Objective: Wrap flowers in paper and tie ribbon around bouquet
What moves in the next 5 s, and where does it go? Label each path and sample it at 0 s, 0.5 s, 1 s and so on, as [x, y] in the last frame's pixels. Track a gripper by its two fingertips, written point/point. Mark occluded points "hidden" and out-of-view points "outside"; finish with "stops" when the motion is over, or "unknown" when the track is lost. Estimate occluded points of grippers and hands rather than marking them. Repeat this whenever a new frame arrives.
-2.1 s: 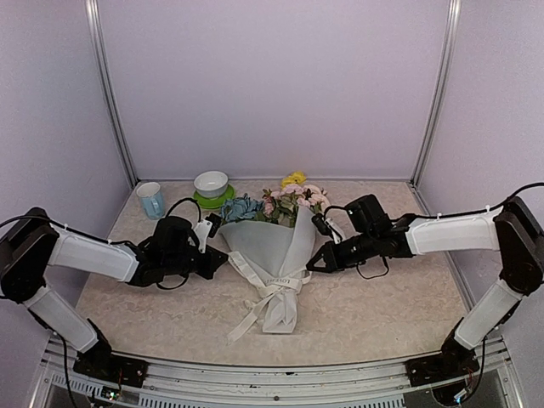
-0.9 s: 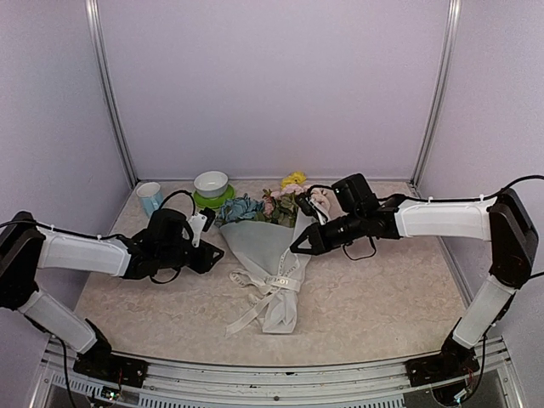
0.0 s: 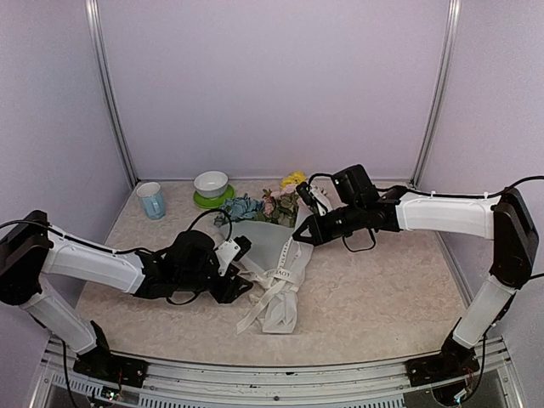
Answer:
robot's left gripper: [239, 273]/[252, 286] [247, 296]/[259, 318] [248, 317]/[249, 318] [235, 285]/[235, 285] [227, 287]/[232, 291] [241, 295]/[251, 310] [253, 309]/[261, 333] [265, 319]/[265, 319] [250, 313]/[250, 314] [234, 291]/[234, 292] [221, 270]/[221, 270]
robot's right gripper: [294, 238]/[294, 238] [292, 240]/[293, 240] [293, 240]/[293, 240] [292, 242]/[292, 242] [292, 244]/[292, 244] [291, 245]/[291, 245] [291, 245]/[291, 245] [290, 244]/[291, 244] [290, 245]/[290, 245] [290, 249]/[290, 249] [288, 249]/[288, 249]

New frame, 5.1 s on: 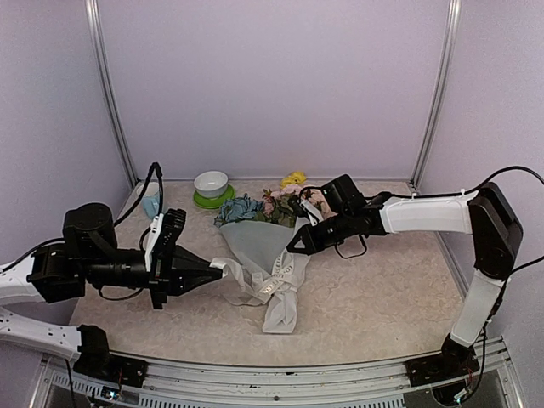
paper-wrapped flower bouquet: [275, 241] [275, 241] [275, 241] [272, 240] [267, 237] stops
cream printed ribbon: [263, 281] [266, 296] [264, 307] [260, 303] [255, 297] [253, 297] [252, 297] stops
robot's left gripper: [221, 272]/[221, 273] [240, 304]/[242, 337] [240, 272]/[252, 287] [259, 274]/[261, 276] [246, 260]/[247, 260] [244, 262]/[245, 263] [244, 262]/[245, 262] [244, 260]/[244, 260] stops
robot's right gripper: [288, 250]/[288, 250] [288, 250]/[288, 250] [289, 251]/[289, 251] [289, 253]/[289, 253] [292, 250]/[292, 250] [288, 250]/[289, 250] [271, 247]/[271, 247] [279, 248]/[279, 248] [274, 248]/[283, 244] [241, 267]/[244, 264] [230, 272]/[233, 267]

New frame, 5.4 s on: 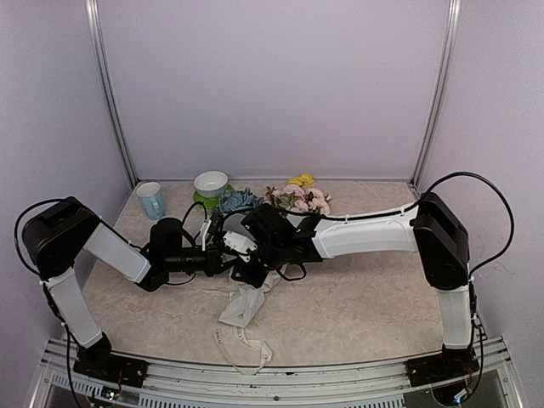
robot's left gripper: [243, 257]/[243, 257] [242, 257]/[242, 257] [241, 257]/[241, 257] [240, 260]/[240, 260] [239, 261]/[239, 262] [239, 261]/[239, 261] [238, 260]/[238, 260] [241, 261]/[241, 261] [243, 258]/[243, 258] [237, 254]/[245, 259] [208, 248]/[227, 256]
robot's right gripper: [233, 279]/[237, 273] [228, 283]/[232, 275] [226, 286]/[232, 275] [228, 289]/[233, 278] [237, 294]/[239, 287] [234, 289]/[235, 289] [252, 289]/[252, 289] [257, 291]/[261, 284] [260, 246]/[273, 236] [271, 255]/[284, 249] [272, 257]/[282, 251]

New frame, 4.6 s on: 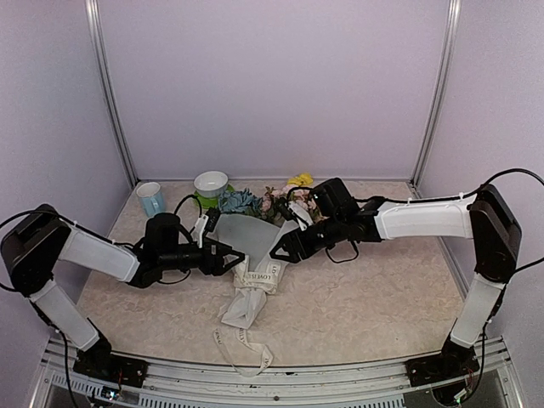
robot's left gripper: [231, 249]/[244, 257] [211, 264]/[220, 267] [206, 308]/[227, 319] [220, 309]/[226, 313] [212, 311]/[215, 312] [222, 295]/[244, 311] [229, 309]/[229, 309] [202, 327]/[202, 327] [209, 324]/[210, 324] [210, 289]/[230, 297] [221, 285]/[237, 289]
robot's right gripper: [271, 255]/[283, 249] [272, 257]/[282, 252] [277, 268]/[286, 261] [279, 263]/[288, 256] [277, 262]/[286, 254] [279, 262]/[287, 254] [281, 258]/[290, 251] [279, 263]/[287, 257] [277, 269]/[284, 265] [267, 268]/[274, 262] [267, 272]/[275, 266]

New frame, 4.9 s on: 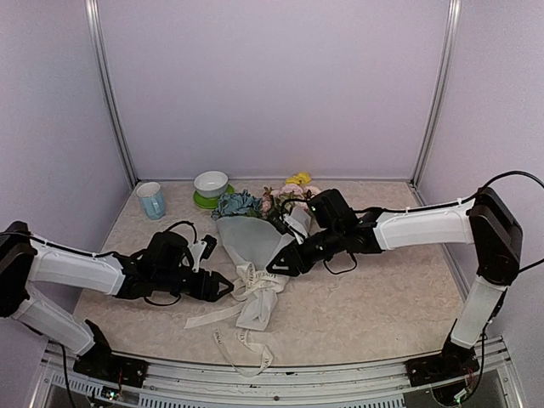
robot's left gripper: [215, 282]/[233, 287] [235, 294]/[236, 294] [223, 303]/[223, 303] [231, 307]/[235, 309] [225, 276]/[239, 285] [238, 277]/[241, 279] [247, 271]/[247, 271] [249, 264]/[249, 264] [246, 268]/[246, 268] stops
robot's right gripper: [268, 271]/[275, 264] [268, 272]/[276, 266] [264, 267]/[271, 262] [258, 271]/[264, 266] [247, 286]/[256, 274] [250, 296]/[256, 288] [269, 306]/[274, 300] [252, 278]/[258, 269] [248, 284]/[262, 279] [260, 291]/[268, 288] [249, 290]/[249, 290]

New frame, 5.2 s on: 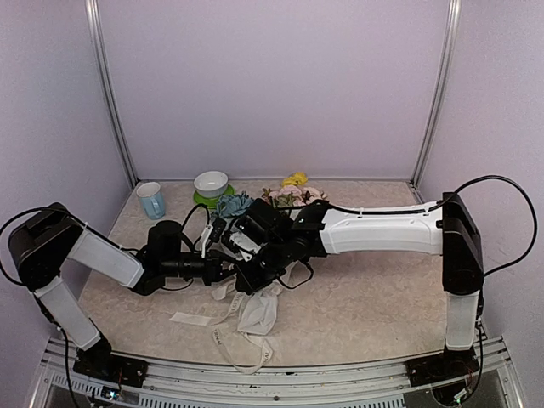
cream printed ribbon: [237, 312] [240, 311] [243, 309] [246, 308] [245, 305] [245, 306] [251, 310] [263, 316] [279, 308] [283, 303] [279, 305]
robot's left gripper: [243, 265]/[244, 266] [243, 268]/[243, 268] [242, 273]/[242, 273] [222, 265]/[234, 267] [208, 240]/[220, 249] [218, 265]/[236, 280] [237, 283]/[237, 283] [242, 275]/[242, 275] [245, 271]/[245, 271] [272, 261]/[272, 261] [248, 264]/[262, 275]
robot's right gripper: [238, 289]/[238, 289] [238, 291]/[238, 291] [305, 264]/[305, 264] [268, 283]/[268, 283] [262, 276]/[262, 276] [262, 277]/[262, 277] [272, 288]/[272, 288] [312, 312]/[312, 312] [348, 301]/[348, 301] [354, 258]/[354, 258] [324, 287]/[324, 287]

